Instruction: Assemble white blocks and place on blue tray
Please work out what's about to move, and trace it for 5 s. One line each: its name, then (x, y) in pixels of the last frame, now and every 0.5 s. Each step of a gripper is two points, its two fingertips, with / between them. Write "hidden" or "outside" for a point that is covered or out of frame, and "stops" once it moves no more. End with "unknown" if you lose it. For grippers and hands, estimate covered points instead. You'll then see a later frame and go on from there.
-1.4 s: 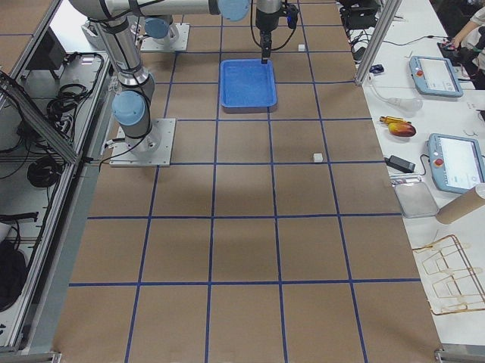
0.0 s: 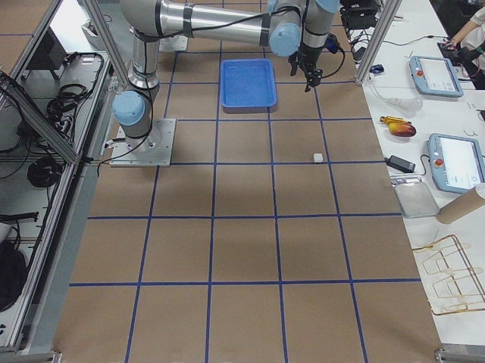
white block: (318, 157) (318, 157) (318, 157) (318, 157) (318, 157) hidden hidden hidden (318, 158) (306, 134) (291, 113)
white block: hidden hidden (302, 48) (302, 48) (302, 48) (302, 48) (302, 48) (299, 46) (292, 43) (274, 54) (261, 64)
robot's left gripper: outside/(278, 2) (293, 13)/(296, 22) (299, 35)/(302, 42) (299, 45)/(300, 52) (300, 46)/(301, 52) (302, 45)/(303, 51) (301, 47)/(302, 52) (301, 47)/(302, 50) (293, 43)/(294, 45) (276, 49)/(277, 52) (258, 67)/(259, 70)
robot's right gripper: (293, 76)/(306, 91) (309, 113)/(330, 124) (310, 141)/(332, 146) (312, 150)/(333, 150) (310, 153)/(331, 153) (309, 156)/(329, 156) (307, 157)/(326, 157) (308, 157)/(323, 157) (313, 156)/(321, 157) (309, 139)/(317, 139) (286, 110)/(294, 110)

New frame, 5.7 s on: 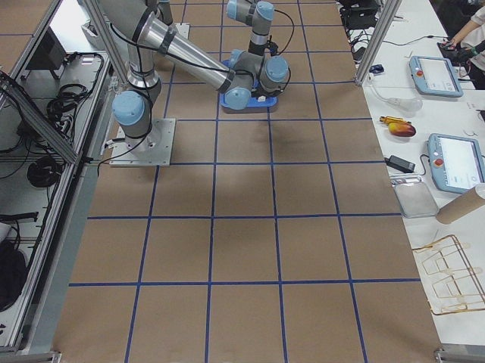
white block: (261, 98) (258, 95) (255, 92) (253, 89) (251, 89) stops
robot's left gripper: (250, 76)/(250, 80) (250, 77)/(250, 82) (252, 70)/(253, 78) (256, 62)/(259, 70) (251, 71)/(252, 72) (247, 76)/(247, 76) (248, 77)/(248, 77) stops
robot's right gripper: (256, 95)/(263, 95) (248, 89)/(255, 89) (249, 91)/(256, 91) (249, 88)/(256, 88) (248, 86)/(255, 85) (247, 85)/(254, 85) (246, 86)/(253, 86) (245, 87)/(252, 87) (247, 81)/(264, 83) (266, 66)/(285, 69) (278, 53)/(298, 60)

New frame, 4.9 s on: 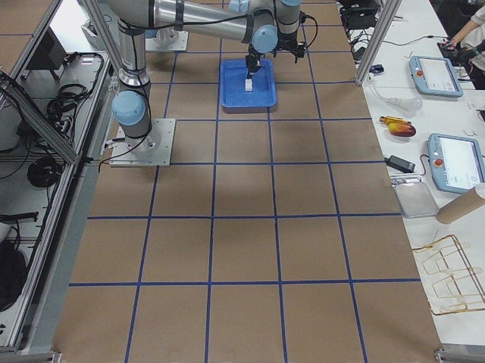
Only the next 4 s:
robot's left gripper: (249, 79)/(249, 79) (250, 78)/(250, 78) (259, 67)/(260, 67) (271, 35)/(275, 39) outside/(282, 7) outside outside outside outside
robot's right gripper: (276, 57)/(295, 62) (283, 47)/(302, 56) (283, 39)/(293, 52) (268, 44)/(273, 57) (267, 45)/(270, 60) (272, 43)/(272, 58) stops

